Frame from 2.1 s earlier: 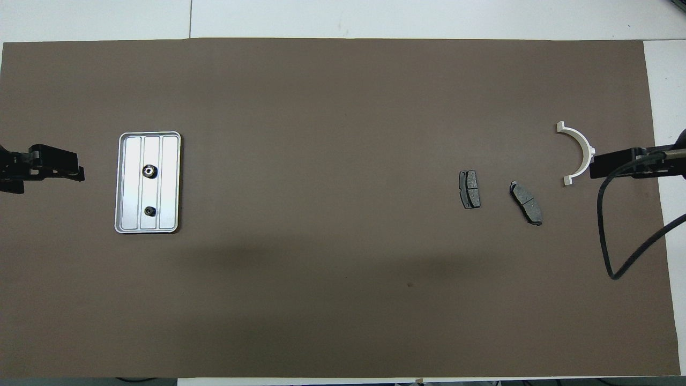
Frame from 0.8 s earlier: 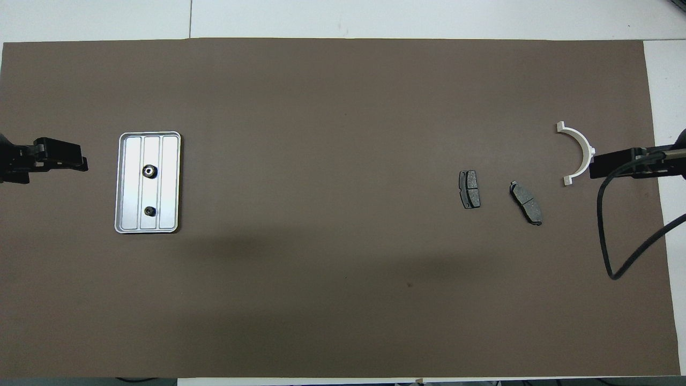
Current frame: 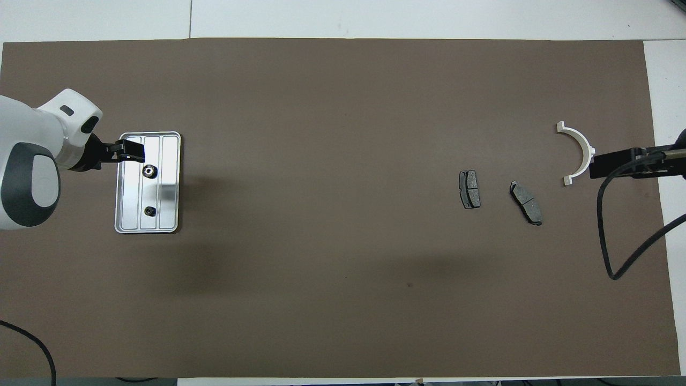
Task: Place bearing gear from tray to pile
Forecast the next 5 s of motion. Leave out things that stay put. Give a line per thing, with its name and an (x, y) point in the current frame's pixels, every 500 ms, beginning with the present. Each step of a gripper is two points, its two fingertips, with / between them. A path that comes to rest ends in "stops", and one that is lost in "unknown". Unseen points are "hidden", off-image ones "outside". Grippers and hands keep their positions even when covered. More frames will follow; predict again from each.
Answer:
larger black bearing gear: (150, 172) (150, 172) (150, 172) (150, 172) (150, 171) (168, 159) (185, 149) hidden hidden hidden (297, 184)
robot's left gripper: (139, 157)/(98, 163) (156, 171)/(118, 177) (158, 169)/(128, 174) (159, 170)/(133, 174) (157, 168)/(137, 171) (158, 162)/(144, 165) (252, 153)/(238, 159) (302, 173)/(289, 179) (301, 179)/(289, 185) (304, 176)/(284, 187) (227, 157)/(189, 169)
robot's right gripper: (659, 167)/(595, 170) (660, 168)/(596, 170) (663, 168)/(599, 170) (664, 167)/(599, 170) (662, 168)/(598, 170) (663, 168)/(598, 170) (663, 168)/(598, 171) (661, 168)/(597, 171) (661, 169)/(597, 171) (660, 172)/(595, 175) (647, 174)/(583, 178)

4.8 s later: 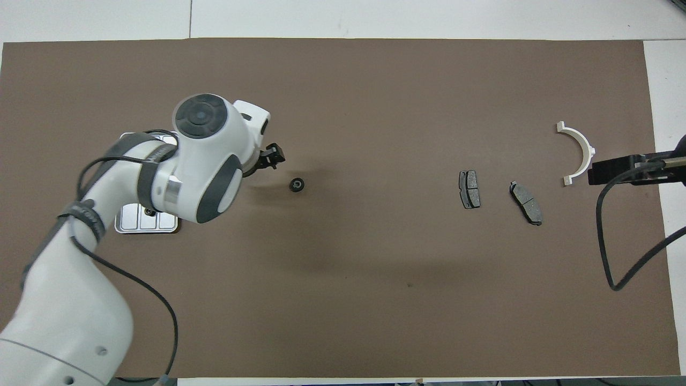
smaller black bearing gear: (150, 211) (150, 211) (150, 211) (150, 211) (150, 211) (150, 211) (150, 211) (150, 211) (151, 210) (149, 206) (151, 193)
robot's left gripper: (267, 163)/(231, 177) (168, 171)/(128, 176) (169, 196)/(130, 200) (151, 200)/(116, 206) (154, 201)/(127, 206) (156, 204)/(129, 210) (159, 206)/(135, 211) (159, 206)/(135, 211) (159, 206)/(139, 210) (154, 205)/(145, 207) (155, 188)/(145, 191)
robot's right gripper: (658, 173)/(593, 176) (571, 191)/(508, 185) (429, 199)/(379, 183) (352, 199)/(311, 182) (323, 190)/(287, 177) (316, 190)/(282, 179) (314, 193)/(280, 182) (313, 190)/(281, 180) (314, 189)/(286, 179) (306, 185)/(293, 180) (345, 153)/(331, 149)

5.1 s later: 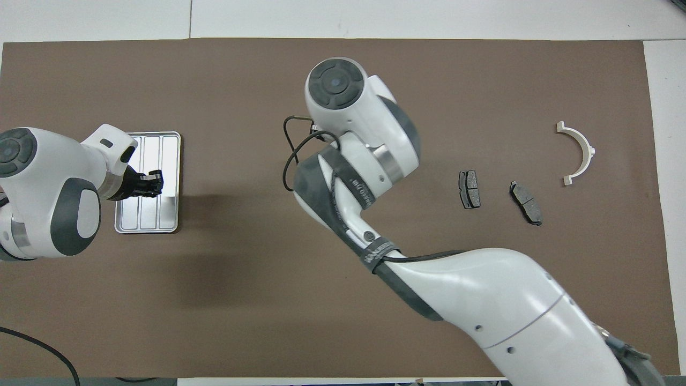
smaller black bearing gear: (151, 191) hidden hidden hidden hidden (310, 187) (310, 187) hidden hidden hidden hidden
robot's left gripper: (156, 187)/(147, 190) (262, 167)/(253, 172) (307, 176)/(299, 180) (311, 181)/(303, 185) (315, 173)/(294, 184) (208, 128)/(167, 154) (120, 163)/(67, 183) (103, 170)/(50, 188) (109, 172)/(56, 189) (103, 173)/(50, 187) (101, 180)/(47, 194)
robot's right gripper: (360, 142)/(345, 140) (485, 94)/(470, 98) (507, 104)/(494, 108) (495, 110)/(482, 114) (500, 109)/(475, 117) (490, 117)/(450, 126) (385, 172)/(344, 164) (335, 205)/(297, 195) (337, 203)/(301, 193) (331, 195)/(296, 185) (327, 190)/(300, 182)

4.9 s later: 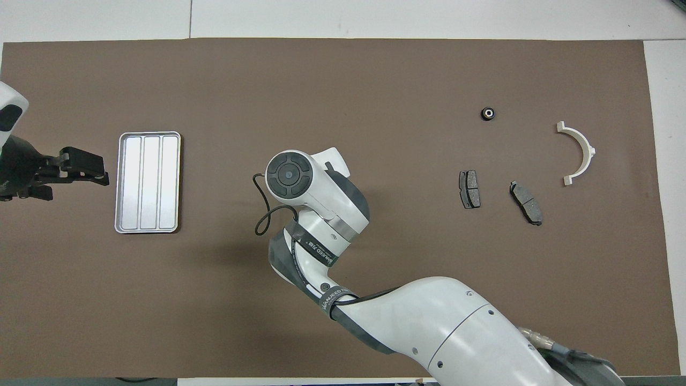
robot's right gripper: (329, 192)/(298, 183) (318, 185)/(307, 182) (338, 168)/(329, 166) (422, 119)/(411, 119) (461, 115)/(451, 116) (455, 120)/(446, 122) (460, 119)/(438, 123) (471, 111)/(435, 117) (482, 105)/(444, 111) (534, 113)/(487, 119) (619, 148)/(558, 157)

